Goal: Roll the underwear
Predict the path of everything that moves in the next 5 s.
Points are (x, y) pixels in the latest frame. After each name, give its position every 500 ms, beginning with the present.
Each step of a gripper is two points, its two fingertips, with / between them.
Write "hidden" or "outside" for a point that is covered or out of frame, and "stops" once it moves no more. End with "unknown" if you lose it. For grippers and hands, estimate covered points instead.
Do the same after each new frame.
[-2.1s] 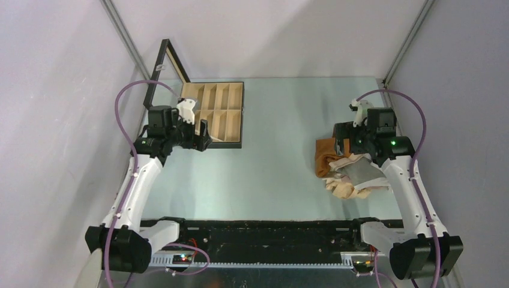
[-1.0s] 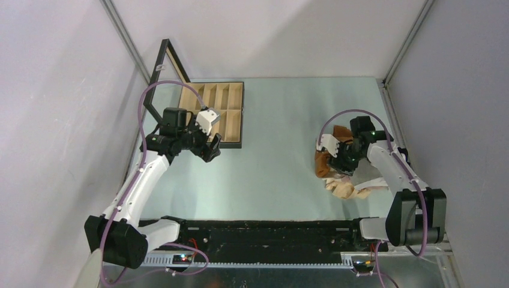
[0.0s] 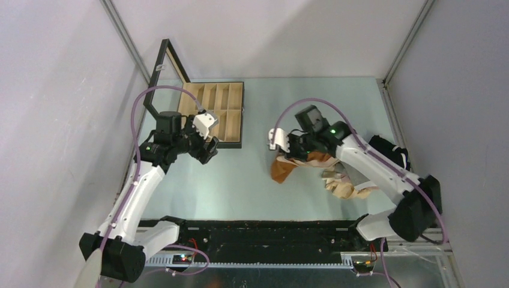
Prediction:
brown underwear with beige waistband: (298, 163) (281, 163) (277, 162) (277, 162) (277, 162) (277, 162) (275, 163) (269, 171) (267, 188) (271, 179) (273, 176)
robot's left gripper: (204, 137)/(217, 151) (214, 149)/(224, 164) (226, 155)/(228, 172) (223, 151)/(235, 157) (227, 166)/(238, 167) (235, 169)/(241, 170) (237, 170)/(237, 170) (233, 167)/(233, 167) (228, 178)/(228, 178) (231, 141)/(238, 139) (228, 142)/(237, 143)
robot's right gripper: (284, 157)/(284, 157) (252, 153)/(252, 148) (299, 164)/(299, 157) (311, 170)/(318, 165) (309, 180)/(318, 181) (308, 183)/(313, 184) (312, 181)/(312, 181) (307, 181)/(307, 181) (307, 190)/(307, 190) (313, 146)/(315, 155) (321, 140)/(326, 141)

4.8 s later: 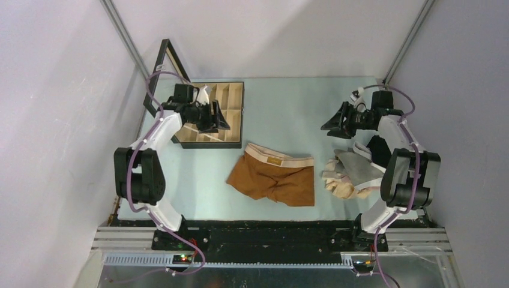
brown underwear with beige waistband: (273, 176) (273, 176) (273, 176) (273, 176) (273, 176) (277, 174) (279, 173) stops
robot's left gripper: (220, 131)/(230, 129) (240, 135)/(249, 140) (245, 133)/(253, 141) (246, 137)/(254, 145) (246, 138)/(255, 145) (246, 138)/(257, 143) (247, 137)/(254, 141) (251, 139)/(256, 141) (252, 139)/(261, 143) (241, 139)/(251, 143) (247, 142)/(253, 144)
robot's right gripper: (321, 128)/(326, 133) (319, 148)/(327, 148) (314, 159)/(323, 159) (313, 162)/(320, 162) (310, 159)/(312, 159) (316, 156)/(316, 156) (318, 155)/(318, 155) stops

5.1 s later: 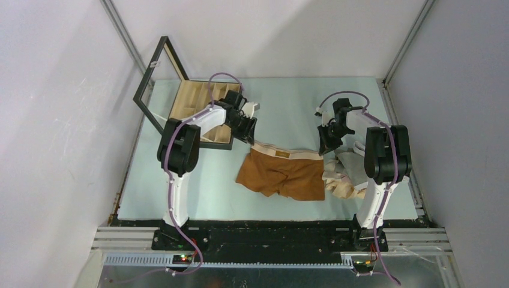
brown underwear with beige waistband: (282, 172) (282, 172) (279, 161) (269, 154) (264, 175) (268, 180) (274, 162) (278, 153) stops
robot's left gripper: (248, 142)/(254, 144) (255, 145)/(256, 145) (244, 136)/(244, 136) (228, 140)/(228, 140) (226, 159)/(226, 159) (231, 154)/(231, 154) (245, 133)/(245, 133) (247, 127)/(247, 127) stops
robot's right gripper: (321, 154)/(321, 154) (321, 154)/(321, 154) (320, 138)/(320, 138) (311, 142)/(311, 142) (303, 174)/(303, 174) (305, 162)/(305, 162) (315, 141)/(315, 141) (316, 132)/(317, 131) (283, 130)/(286, 126) (246, 158)/(246, 155) (232, 165)/(232, 161)

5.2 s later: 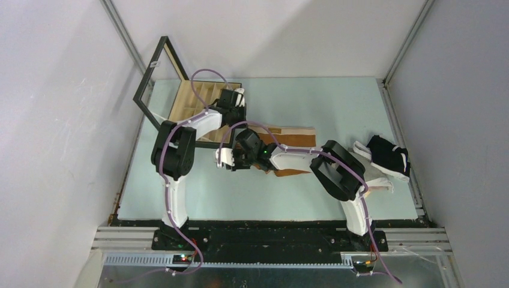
brown underwear with beige waistband: (276, 150) (275, 150) (274, 150) (274, 150) (274, 150) (273, 151) (268, 155) (266, 155) (271, 156) (274, 155) (275, 154)
robot's left gripper: (248, 127)/(248, 127) (245, 132)/(245, 132) (245, 132)/(245, 132) (245, 131)/(245, 131) (245, 131)/(245, 131) (244, 131)/(244, 131) (237, 122)/(237, 122) (244, 122)/(244, 122) (255, 117)/(255, 117) (262, 118)/(262, 118) (268, 124)/(268, 124)
robot's right gripper: (232, 165)/(232, 162) (232, 169)/(231, 164) (231, 168)/(231, 164) (230, 166)/(230, 162) (230, 166)/(230, 162) (232, 171)/(232, 171) (217, 169)/(217, 169) (243, 168)/(243, 168) (260, 161)/(260, 161) (277, 165)/(277, 165) (285, 167)/(285, 167)

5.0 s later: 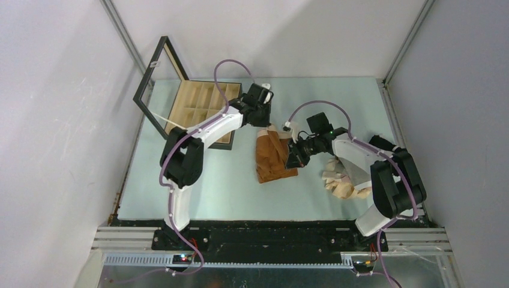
robot's left gripper: (268, 124)/(268, 124) (274, 124)/(274, 124) (279, 127)/(279, 127) (268, 123)/(268, 123) (236, 114)/(236, 114) (246, 118)/(246, 118) (266, 123)/(266, 123) (276, 125)/(276, 125) (278, 128)/(278, 128) (279, 128)/(279, 128) (280, 129)/(283, 130)
robot's right gripper: (285, 167)/(285, 167) (288, 169)/(288, 169) (288, 169)/(288, 169) (275, 168)/(275, 168) (236, 161)/(236, 161) (248, 164)/(248, 164) (268, 169)/(268, 169) (280, 167)/(280, 167) (283, 168)/(283, 168) (286, 168)/(286, 168) (288, 167)/(289, 167)

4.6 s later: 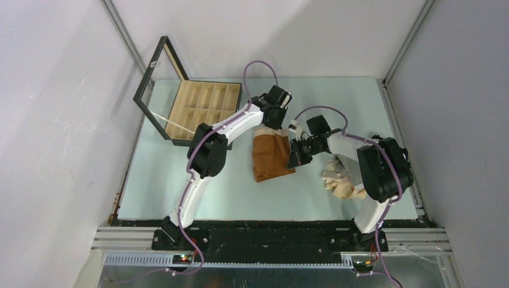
robot's left gripper: (278, 128)/(278, 128) (279, 129)/(288, 131) (252, 119)/(259, 121) (267, 158)/(269, 159) (259, 164)/(262, 166) (252, 151)/(257, 156) (248, 144)/(255, 149) (243, 162)/(250, 165) (243, 149)/(250, 154) (241, 143)/(252, 145) (245, 143)/(253, 144)
robot's right gripper: (287, 168)/(287, 168) (291, 164)/(296, 164) (294, 138)/(297, 138) (285, 135)/(285, 135) (285, 135)/(286, 136) (287, 150)/(289, 150) (277, 123)/(281, 122) (280, 136)/(283, 135) (296, 155)/(300, 154) (294, 133)/(300, 132) (286, 141)/(291, 140)

